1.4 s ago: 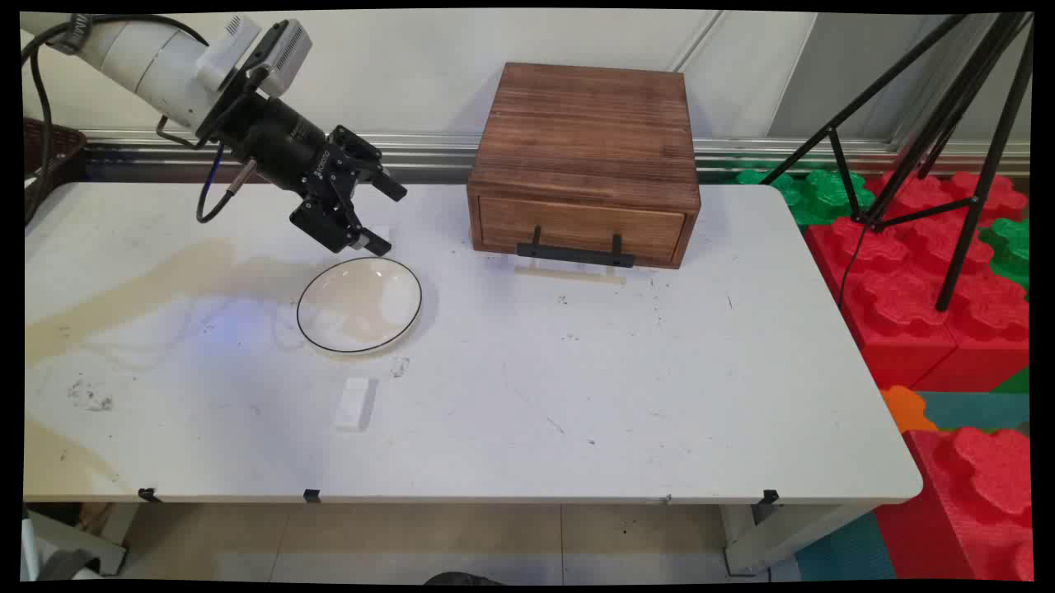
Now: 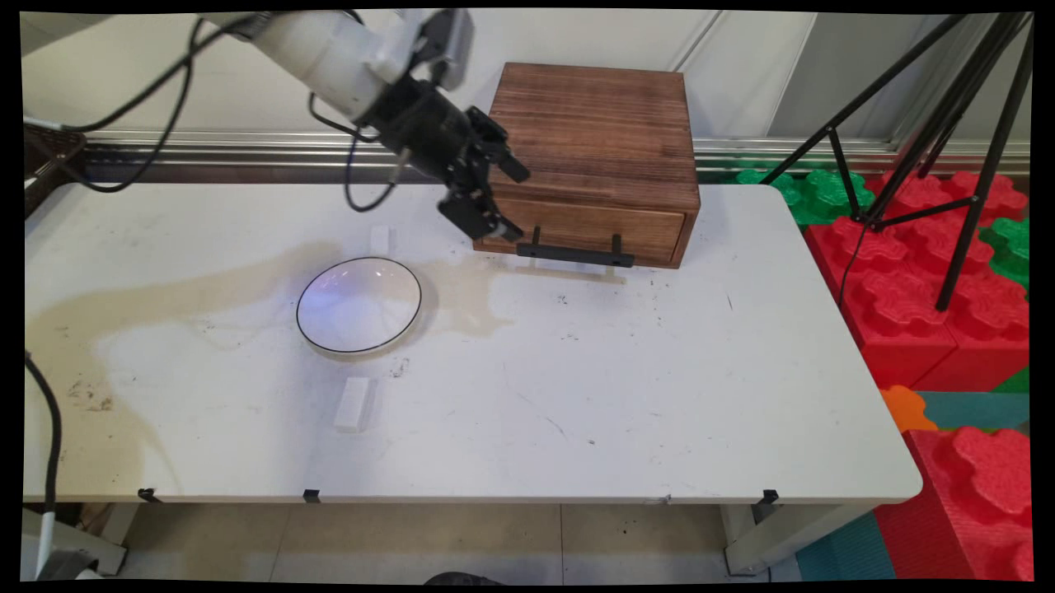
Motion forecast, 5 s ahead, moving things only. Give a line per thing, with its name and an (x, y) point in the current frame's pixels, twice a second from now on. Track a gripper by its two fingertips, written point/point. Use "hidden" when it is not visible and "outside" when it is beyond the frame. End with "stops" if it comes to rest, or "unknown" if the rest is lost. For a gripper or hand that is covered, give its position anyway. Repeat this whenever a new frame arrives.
wooden drawer with black handle: (579, 224) (579, 224) (579, 224) (579, 224) (579, 224) (579, 226) (579, 234) (579, 242) (578, 253) (577, 267) (577, 280)
silver fork: hidden hidden hidden hidden hidden hidden hidden (590, 231) (590, 243) (589, 265) (588, 286)
black robot gripper: (519, 237)/(527, 176) (556, 261)/(563, 204) (567, 277)/(575, 222) (565, 284)/(574, 230) (562, 291)/(573, 238) (560, 300)/(572, 247) (557, 319)/(570, 265) (555, 337)/(568, 282) (551, 363)/(566, 305) (547, 394)/(565, 333) (542, 424)/(563, 359)

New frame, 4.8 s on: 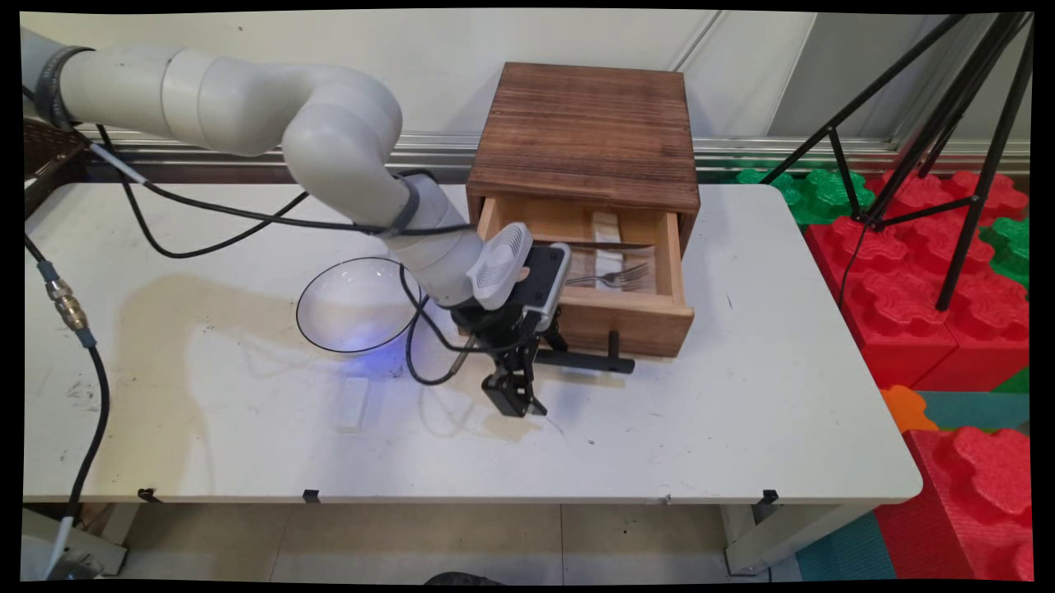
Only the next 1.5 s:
wooden drawer with black handle: (577, 275) (576, 287) (575, 300) (575, 310)
silver knife: (577, 244) (578, 261) (579, 278) (579, 290)
silver fork: (588, 278) (587, 298) (586, 318) (585, 331)
black robot gripper: (544, 413)/(564, 349) (539, 441)/(561, 374) (534, 469)/(558, 398) (531, 488)/(556, 413)

